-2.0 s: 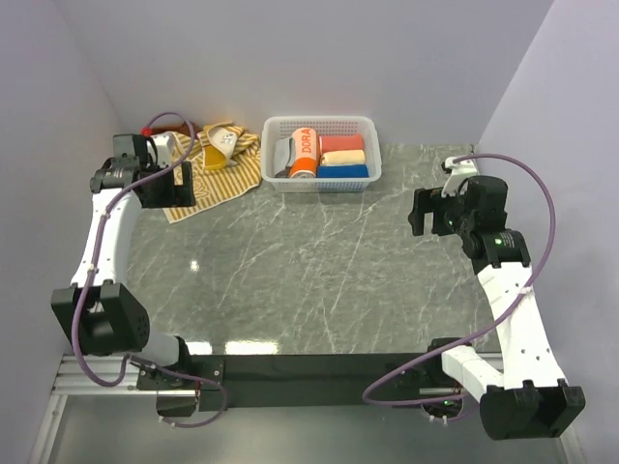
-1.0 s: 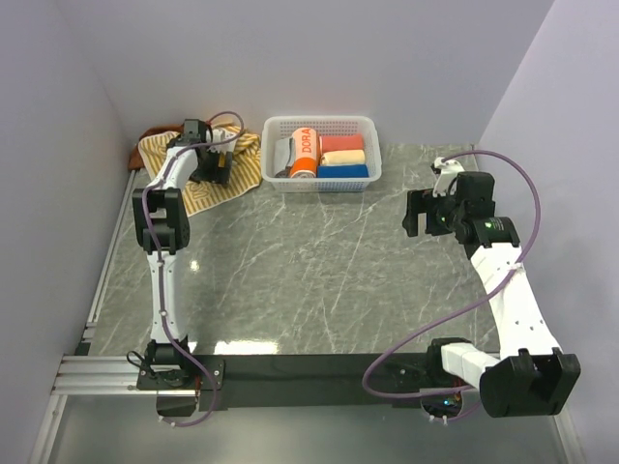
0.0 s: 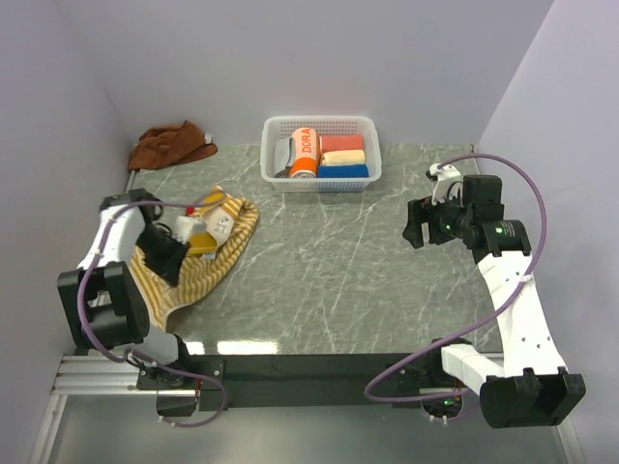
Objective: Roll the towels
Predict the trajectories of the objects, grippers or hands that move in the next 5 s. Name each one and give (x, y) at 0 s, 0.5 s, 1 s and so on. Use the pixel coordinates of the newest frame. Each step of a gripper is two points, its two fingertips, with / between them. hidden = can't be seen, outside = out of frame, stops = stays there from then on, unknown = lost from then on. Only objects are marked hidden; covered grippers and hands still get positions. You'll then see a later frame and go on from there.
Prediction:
yellow striped towel: (189, 256) (189, 256) (189, 256) (189, 256) (223, 261) (258, 266) (273, 268) stops
robot's left gripper: (174, 281)/(178, 284) (193, 218)/(211, 225) (232, 213)/(232, 213) (197, 202)/(223, 210) (235, 204)/(235, 204) (382, 219)/(394, 240) (255, 174)/(272, 183) (198, 219)/(218, 221) (189, 228)/(212, 229) (184, 212)/(207, 212) (183, 213)/(206, 213)
robot's right gripper: (404, 233)/(430, 225) (399, 234)/(424, 226) (400, 233)/(424, 225) (401, 230)/(425, 222) (411, 230)/(436, 225) (431, 224)/(455, 224) (405, 246)/(420, 237) (363, 332)/(364, 306) (340, 328)/(339, 311) (344, 332)/(342, 321) (346, 338)/(344, 328)

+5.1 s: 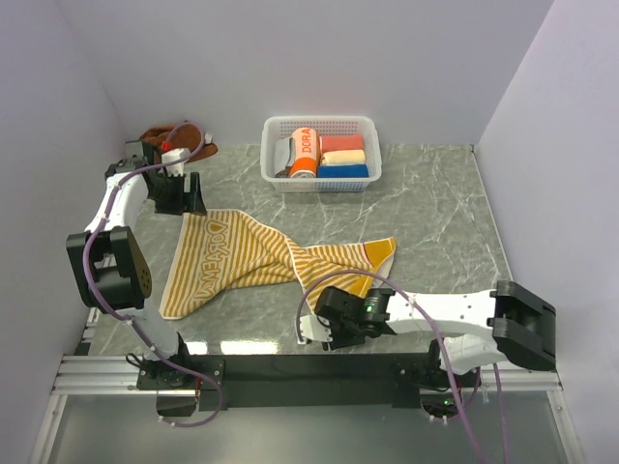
yellow striped towel: (273, 268) (273, 266) (271, 264) (269, 262) (268, 258) (283, 230) (300, 225) (299, 262) (304, 259) (306, 247) (306, 247)
robot's left gripper: (183, 213)/(206, 213) (182, 211)/(205, 210) (183, 205)/(199, 205) (182, 215)/(200, 215) (198, 212)/(198, 212) (174, 155)/(174, 155) (146, 178)/(146, 178) (158, 193)/(158, 193) (193, 203)/(193, 203) (190, 190)/(204, 186) (172, 221)/(183, 223)
robot's right gripper: (346, 339)/(344, 328) (340, 329)/(340, 329) (341, 302)/(341, 302) (360, 287)/(360, 287) (370, 269)/(370, 269) (421, 213)/(421, 213) (468, 220)/(468, 220) (462, 218)/(462, 218) (430, 211)/(430, 211) (418, 191)/(435, 186) (446, 231)/(462, 225)

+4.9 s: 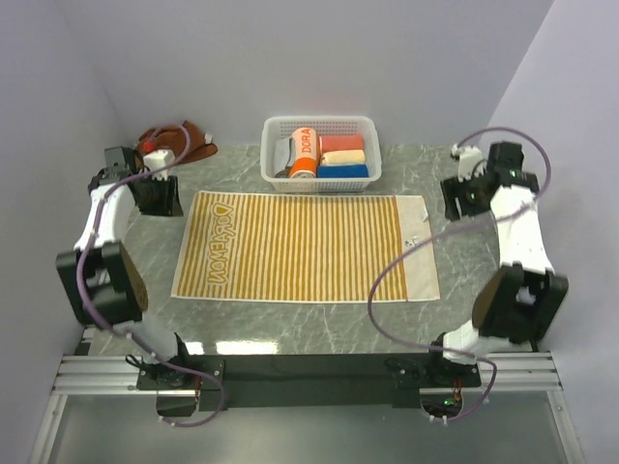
robot's left gripper: (170, 212)/(183, 213) (187, 277)/(191, 278) (188, 280)/(191, 281) (181, 289)/(182, 289) (176, 284)/(185, 285) (163, 195)/(180, 195) (180, 194)/(197, 192) (182, 190)/(200, 187) (195, 196)/(212, 195) (203, 196)/(203, 196) (201, 191)/(201, 191)
robot's right gripper: (446, 217)/(467, 210) (430, 290)/(435, 288) (428, 299)/(431, 298) (433, 302)/(436, 301) (425, 302)/(439, 295) (432, 206)/(449, 202) (427, 198)/(438, 197) (415, 199)/(423, 198) (420, 199)/(420, 199) (420, 196)/(420, 196) (423, 190)/(423, 190)

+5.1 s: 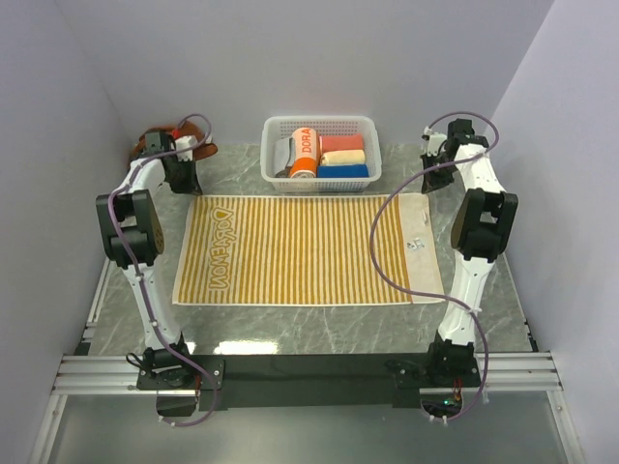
yellow striped towel: (309, 250) (309, 256) (309, 269) (310, 272) (310, 275) stops
robot's left gripper: (201, 192)/(201, 192) (188, 204)/(188, 204) (191, 264)/(191, 264) (186, 249)/(186, 249) (183, 280)/(183, 280) (185, 285)/(185, 285) (179, 280)/(179, 280) (175, 294)/(186, 298) (178, 262)/(189, 266) (189, 262)/(195, 262) (190, 261)/(194, 260)
robot's right gripper: (423, 192)/(423, 192) (433, 206)/(433, 206) (438, 255)/(438, 255) (443, 244)/(443, 244) (443, 278)/(443, 278) (440, 281)/(440, 281) (447, 278)/(447, 278) (441, 292)/(450, 290) (443, 256)/(446, 255) (432, 261)/(433, 261) (432, 252)/(435, 252)

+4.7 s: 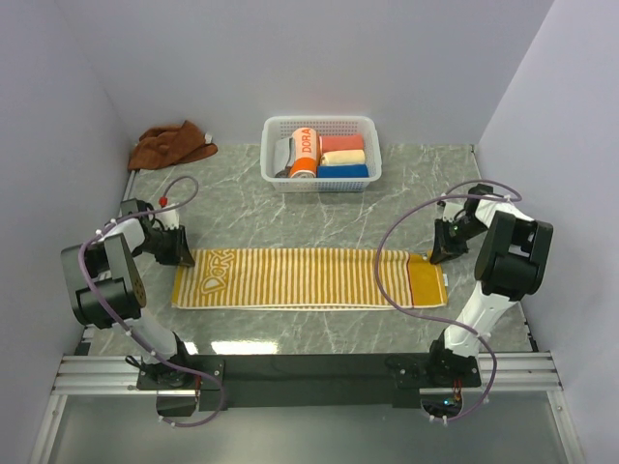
yellow striped towel: (310, 279) (310, 275) (310, 272) (312, 269) (314, 267) (313, 267) (312, 268) (318, 268) (328, 263) (319, 264) (309, 265)
robot's left gripper: (190, 263)/(194, 263) (190, 259)/(195, 258) (195, 244)/(200, 244) (202, 252)/(205, 251) (203, 250)/(203, 250) (198, 246)/(208, 243) (193, 234)/(206, 233) (190, 233)/(204, 232) (182, 227)/(206, 229) (180, 231)/(205, 229) (178, 239)/(204, 233)
robot's right gripper: (431, 262)/(433, 262) (432, 241)/(438, 241) (407, 237)/(410, 238) (404, 251)/(406, 252) (414, 240)/(416, 242) (430, 239)/(443, 245) (435, 265)/(452, 269) (433, 265)/(433, 265) (456, 238)/(456, 238) (379, 244)/(379, 244) (351, 254)/(351, 254)

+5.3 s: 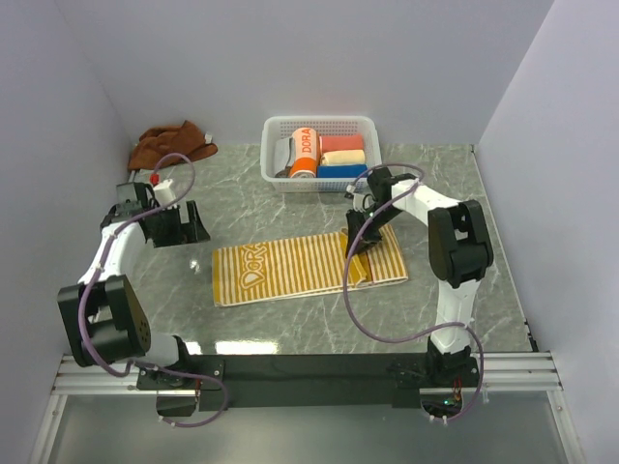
yellow striped towel: (309, 265) (309, 265) (305, 264) (301, 264) (297, 264) (290, 264) (284, 265) (272, 256) (252, 239) (248, 236) (246, 234)
robot's left gripper: (182, 240)/(209, 237) (228, 244)/(237, 247) (242, 270)/(242, 270) (234, 251)/(235, 252) (236, 246)/(239, 247) (232, 242)/(236, 243) (221, 230)/(229, 232) (220, 230)/(226, 231) (211, 190)/(222, 191) (223, 204)/(238, 216) (268, 278)/(274, 301)
robot's right gripper: (346, 257)/(348, 257) (364, 236)/(369, 236) (380, 259)/(382, 259) (371, 267)/(375, 266) (372, 255)/(377, 254) (365, 277)/(369, 276) (356, 264)/(363, 262) (343, 278)/(349, 276) (286, 268)/(294, 268) (302, 227)/(309, 227) (264, 251)/(269, 251)

